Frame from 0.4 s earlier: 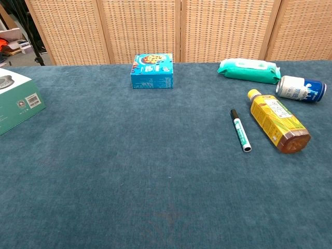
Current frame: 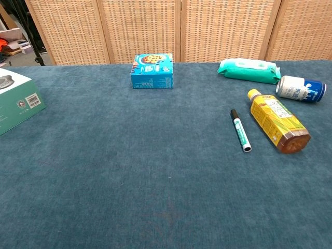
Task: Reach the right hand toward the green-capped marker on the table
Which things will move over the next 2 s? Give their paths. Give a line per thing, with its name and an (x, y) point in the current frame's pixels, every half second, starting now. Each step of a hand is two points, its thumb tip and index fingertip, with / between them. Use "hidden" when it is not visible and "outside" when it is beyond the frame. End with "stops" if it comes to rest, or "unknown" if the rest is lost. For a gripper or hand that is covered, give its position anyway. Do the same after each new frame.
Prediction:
right robot hand: outside outside (313, 115)/(270, 107) (291, 125)/(255, 118) (270, 134)/(240, 129)

